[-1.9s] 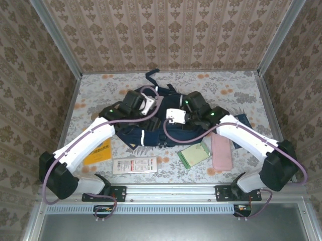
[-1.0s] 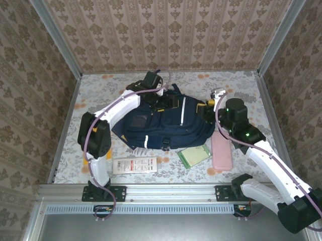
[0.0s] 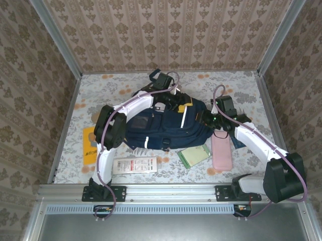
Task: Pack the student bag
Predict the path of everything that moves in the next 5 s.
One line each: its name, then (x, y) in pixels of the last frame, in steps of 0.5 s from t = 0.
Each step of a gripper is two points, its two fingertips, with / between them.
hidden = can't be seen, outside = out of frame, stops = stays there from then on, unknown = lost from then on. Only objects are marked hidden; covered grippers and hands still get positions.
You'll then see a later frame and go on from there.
navy backpack: (167, 122) (166, 121) (162, 116) (159, 113) (158, 113) (158, 113) (158, 114) (158, 115) (158, 116) (160, 116) (158, 119)
navy book with yellow label: (133, 132) (133, 132) (133, 132) (132, 132) (132, 132) (132, 132) (131, 133) (131, 136) (130, 138) (136, 147) (136, 147)
flat white printed package: (135, 165) (135, 165) (135, 165) (135, 165) (135, 165) (135, 165) (135, 166) (135, 167) (135, 168) (136, 175) (136, 175)
robot's left gripper: (188, 109)/(192, 105) (189, 111)/(189, 111) (175, 97)/(175, 97) (170, 92)/(170, 92) (167, 91)/(167, 91) (167, 91)/(167, 91) (166, 91)/(166, 91) (162, 91)/(162, 91) (162, 92)/(162, 92) (164, 90)/(165, 90) (144, 111)/(153, 103)
robot's right gripper: (198, 118)/(203, 120) (199, 118)/(204, 120) (188, 135)/(194, 132) (175, 140)/(180, 135) (167, 147)/(172, 143) (163, 141)/(167, 138) (165, 139)/(165, 139) (170, 137)/(170, 137) (179, 136)/(179, 136) (190, 129)/(191, 129) (181, 136)/(182, 136)

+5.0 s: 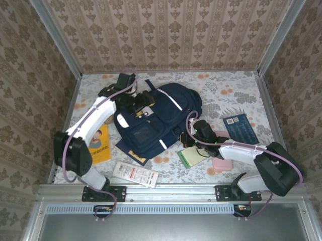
navy backpack: (158, 119) (156, 118) (155, 116) (152, 114) (146, 114) stops
robot's left gripper: (143, 112)/(152, 104) (118, 145)/(127, 134) (127, 137)/(129, 134) (122, 130)/(122, 129) (116, 131)/(116, 131) (116, 131)/(116, 131) stops
robot's right gripper: (181, 136)/(181, 136) (176, 136)/(177, 136) (174, 136)/(174, 136) (175, 133)/(176, 133) (183, 126)/(184, 126) (170, 137)/(178, 133) (170, 131)/(175, 131) (171, 132)/(171, 132) (173, 130)/(173, 130) (173, 129)/(174, 129) (171, 128)/(173, 129)

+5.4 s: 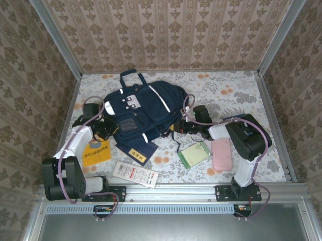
navy backpack: (145, 112) (146, 111) (147, 110) (152, 108) (161, 106) (170, 103) (172, 104) (173, 105) (174, 106) (168, 106) (165, 106)
robot's left gripper: (116, 128)/(116, 128) (117, 128)/(117, 128) (118, 128)/(118, 128) (123, 116)/(124, 116) (130, 89)/(137, 84) (140, 125)/(148, 116) (161, 131)/(167, 123) (164, 127)/(164, 126) (163, 126)/(164, 126) (152, 123)/(152, 122) (150, 123)/(151, 122)
robot's right gripper: (171, 127)/(172, 128) (177, 125)/(177, 125) (184, 119)/(184, 119) (191, 108)/(191, 109) (188, 121)/(188, 121) (184, 128)/(184, 128) (183, 131)/(183, 132) (184, 135)/(184, 135) (200, 132)/(200, 133) (202, 128)/(207, 134) (189, 125)/(195, 126)

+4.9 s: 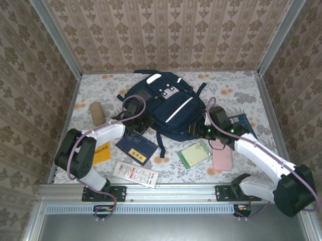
navy backpack: (166, 106) (165, 106) (165, 107) (165, 107) (165, 107) (165, 107) (165, 107) (164, 107) (166, 105) (182, 107) (191, 108)
robot's left gripper: (150, 122)/(151, 122) (150, 123)/(150, 122) (149, 123)/(149, 122) (148, 123)/(149, 122) (148, 123)/(149, 122) (148, 123)/(149, 122) (148, 123)/(149, 122) (148, 123)/(148, 123) (147, 121)/(147, 121) (151, 93)/(157, 89) (155, 126)/(163, 119)
robot's right gripper: (191, 130)/(198, 131) (183, 128)/(189, 129) (177, 132)/(182, 134) (177, 134)/(180, 136) (177, 137)/(180, 139) (176, 142)/(180, 142) (177, 136)/(177, 136) (184, 136)/(185, 136) (197, 128)/(198, 128) (183, 121)/(183, 121) (174, 126)/(175, 126)

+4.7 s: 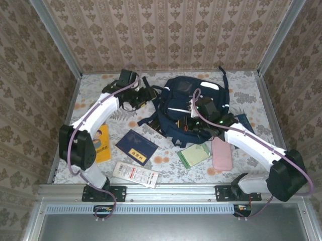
navy backpack: (191, 108) (192, 108) (190, 107) (188, 106) (185, 105) (181, 104) (176, 103) (174, 103) stops
robot's left gripper: (147, 103)/(154, 97) (159, 126)/(167, 120) (163, 122)/(163, 122) (156, 118)/(156, 118) (153, 115)/(153, 115) (147, 117)/(152, 114) (174, 105)/(183, 109) (185, 116)/(190, 122) stops
robot's right gripper: (179, 124)/(179, 124) (174, 127)/(174, 127) (180, 132)/(180, 132) (200, 130)/(200, 130) (213, 121)/(213, 121) (213, 113)/(213, 113) (202, 117)/(202, 117) (199, 117)/(199, 117) stops

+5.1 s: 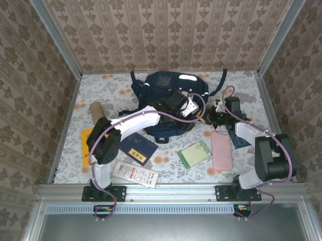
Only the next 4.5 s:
navy backpack: (173, 103) (173, 102) (173, 102) (173, 100) (173, 99) (173, 98) (173, 96) (173, 94) stops
robot's left gripper: (185, 118)/(191, 126) (186, 121)/(187, 121) (187, 119)/(187, 119) (187, 113)/(187, 113) (194, 102)/(200, 105) (135, 118)/(146, 116) (118, 156)/(127, 145) (120, 159)/(127, 148) stops
robot's right gripper: (197, 115)/(197, 115) (197, 115)/(197, 115) (203, 112)/(204, 113) (212, 103)/(216, 108) (212, 101)/(219, 106) (176, 131)/(184, 130) (144, 145)/(153, 141) (140, 143)/(149, 140) (140, 142)/(149, 138) (146, 136)/(155, 133)

